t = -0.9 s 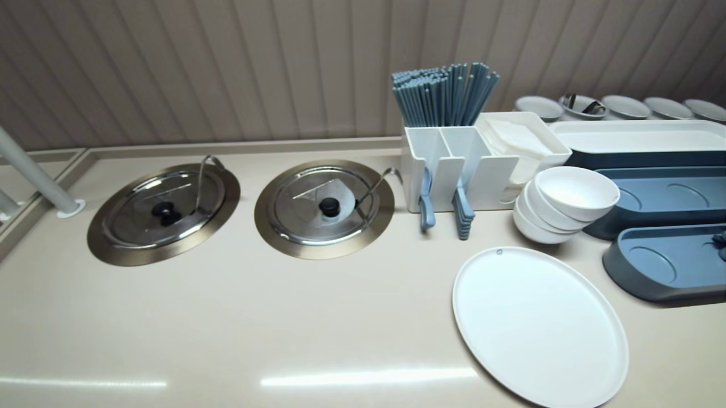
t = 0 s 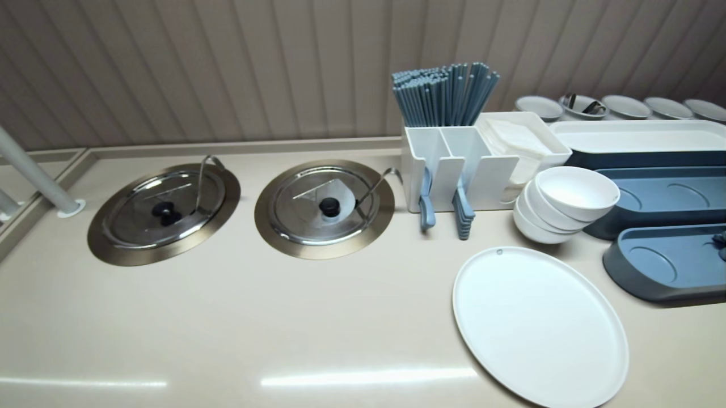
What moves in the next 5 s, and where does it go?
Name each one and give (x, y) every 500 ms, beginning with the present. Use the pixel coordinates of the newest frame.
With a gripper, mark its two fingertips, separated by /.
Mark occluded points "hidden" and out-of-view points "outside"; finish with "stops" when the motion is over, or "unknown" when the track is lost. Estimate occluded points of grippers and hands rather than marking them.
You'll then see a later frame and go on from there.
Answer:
robot's right gripper: outside outside outside (683, 134)/(685, 134) (631, 163)/(633, 162) (623, 187)/(624, 186) (617, 182)/(618, 182) (649, 157)/(650, 157) (626, 176)/(671, 173) (601, 192)/(664, 190) (581, 200)/(647, 200)

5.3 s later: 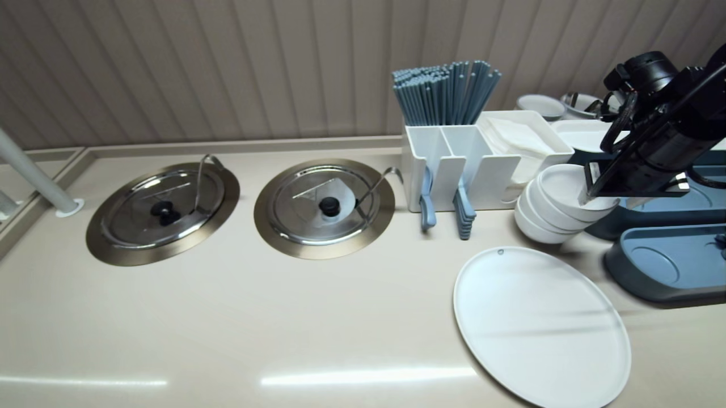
white bowl: (575, 194) (571, 195) (573, 193) (581, 183) (593, 170) (610, 155) (648, 205) (648, 274) (660, 317) (676, 342) (684, 343)
robot's right gripper: (591, 198)/(633, 198) (613, 195)/(615, 195) (617, 189)/(619, 189) (627, 171)/(628, 171) (640, 156)/(641, 156) (656, 140)/(658, 140) (695, 187)/(696, 187) (704, 255)/(705, 255) (662, 255)/(663, 255) (639, 266)/(640, 266) (623, 315)/(624, 315)

